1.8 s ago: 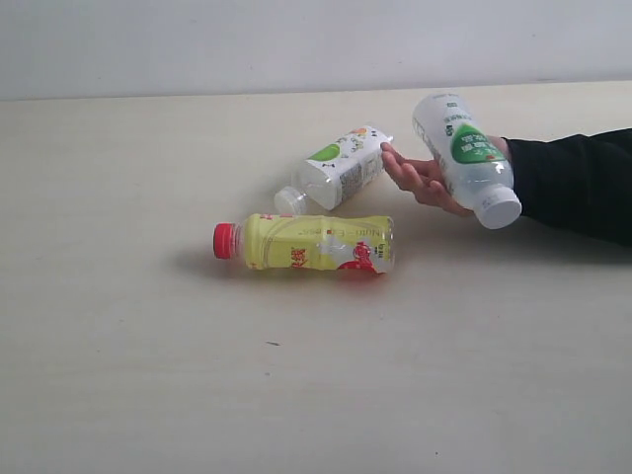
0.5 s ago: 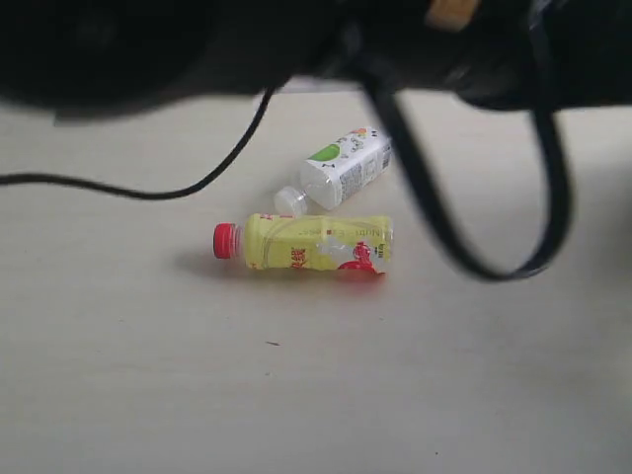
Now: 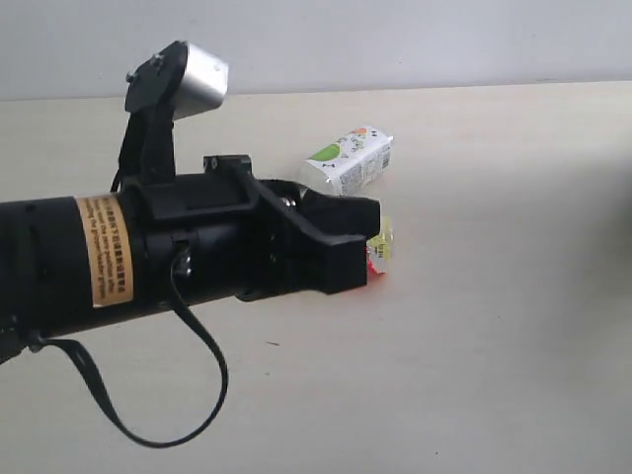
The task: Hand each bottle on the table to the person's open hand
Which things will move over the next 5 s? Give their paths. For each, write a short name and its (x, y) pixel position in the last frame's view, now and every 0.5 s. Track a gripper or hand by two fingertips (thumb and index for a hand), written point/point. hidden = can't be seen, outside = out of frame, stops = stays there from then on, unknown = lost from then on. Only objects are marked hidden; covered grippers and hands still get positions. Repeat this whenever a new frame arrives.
black robot gripper: (363, 261)/(378, 217) (373, 298)/(414, 213) (332, 322)/(378, 205) (296, 336)/(344, 195) (281, 312)/(322, 180) (280, 218)/(302, 111) (278, 125)/(282, 42) (251, 235)/(282, 196) (307, 256)/(335, 237) (312, 275)/(338, 254) (315, 292)/(340, 270)
person's hand: outside outside outside outside outside outside (410, 104)/(351, 149) (410, 103)/(359, 148) (415, 109)/(365, 155) (412, 112)/(360, 155) (412, 113)/(356, 155)

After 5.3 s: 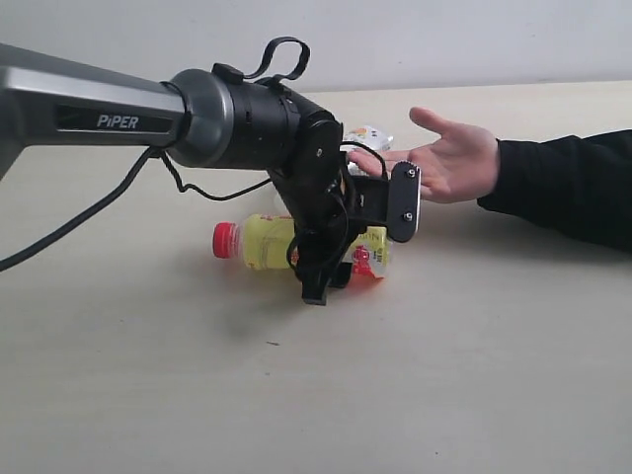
yellow bottle with red cap: (304, 246) (324, 267) (340, 206) (428, 161) (456, 172) (451, 192) stops
black robot gripper: (314, 301)/(338, 278) (332, 328)/(359, 299) (294, 259)/(338, 246) (361, 209)/(410, 209) (386, 216)/(434, 217) (383, 233)/(429, 233) (397, 235)/(440, 231) (401, 236)/(441, 233) (399, 236)/(436, 238) (392, 226)/(430, 227) (385, 197)/(422, 194)
person's hand: (413, 112)/(354, 154) (411, 118)/(361, 156) (412, 118)/(363, 158) (414, 120)/(359, 157) (417, 123)/(360, 160) (422, 127)/(364, 167) (424, 129)/(366, 170) (425, 130)/(370, 164) (427, 131)/(371, 159) stops

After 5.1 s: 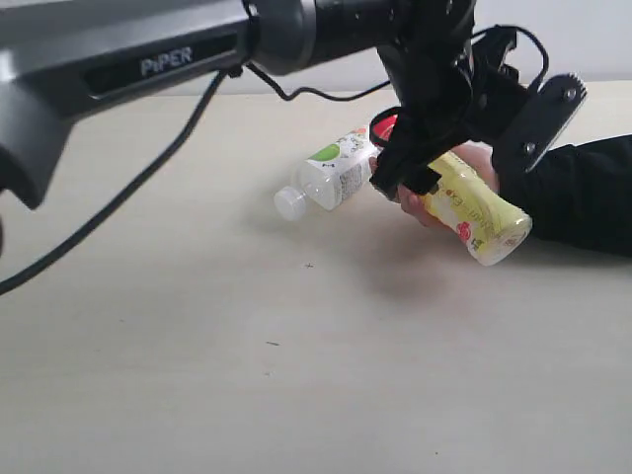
black robot gripper: (383, 191)/(421, 188) (356, 83)/(380, 64) (287, 53)/(301, 34) (208, 42)/(212, 26) (161, 30)/(159, 16) (121, 40)/(151, 11) (95, 42)/(149, 22) (88, 49)/(128, 33) (73, 73)/(92, 41) (184, 21)/(185, 9) (295, 49)/(301, 35)
person's hand: (431, 132)/(372, 160) outside outside outside outside outside outside outside (425, 120)/(365, 166) (425, 124)/(364, 174) (426, 124)/(364, 175)

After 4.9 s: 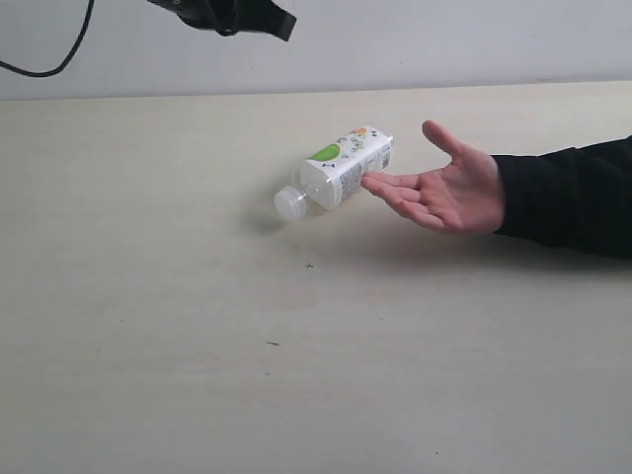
clear bottle with butterfly label: (337, 171) (337, 171) (337, 171) (337, 171) (336, 171) (335, 147) (337, 96) (379, 96) (429, 140) (466, 189) (461, 201)
black robot gripper: (287, 35)/(292, 22) (321, 97)/(330, 78) (345, 144)/(357, 121) (357, 176)/(361, 154) (367, 182)/(343, 169) (368, 163)/(333, 153) (360, 120)/(325, 107) (349, 127)/(357, 108) (355, 164)/(399, 150) (376, 194)/(424, 193) (371, 204)/(416, 205)

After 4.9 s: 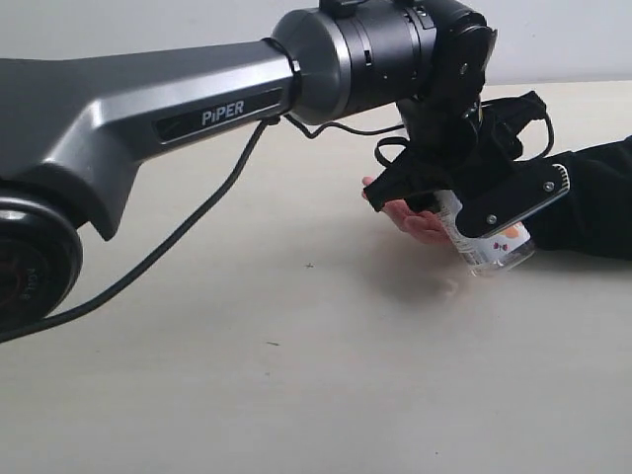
clear bottle with butterfly label: (463, 201) (451, 198) (446, 196) (449, 193) (450, 193) (450, 192) (450, 192) (450, 191) (468, 170) (543, 97) hidden
black robot gripper: (372, 203)/(418, 205) (364, 204)/(409, 204) (362, 205)/(406, 203) (365, 206)/(409, 203) (367, 208)/(411, 202) (367, 211)/(408, 206) (367, 214)/(405, 211) (369, 181)/(409, 177) (379, 145)/(411, 128) (388, 91)/(411, 56) (392, 99)/(406, 69)
person's hand: (423, 134)/(363, 180) (424, 134)/(369, 187) (425, 134)/(372, 189) (425, 133)/(374, 185) (426, 132)/(374, 185) (426, 131)/(374, 183) (426, 130)/(373, 181) (427, 128)/(373, 177) (442, 104)/(393, 149) (515, 27)/(477, 56) outside

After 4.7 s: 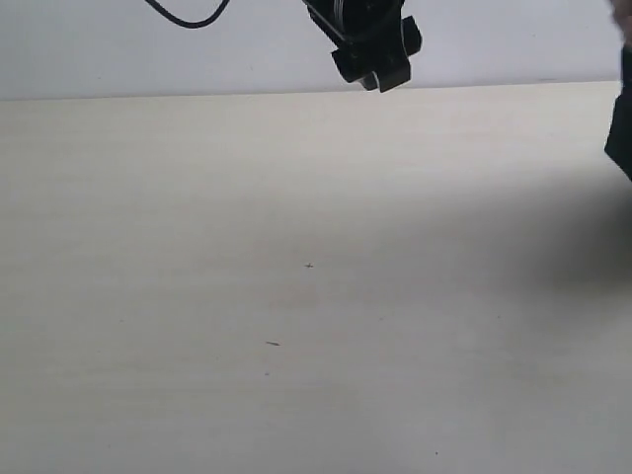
black robot gripper: (395, 84)/(413, 45) (390, 109)/(401, 85) (308, 203)/(323, 156) (222, 321)/(247, 253) outside outside outside outside outside outside outside

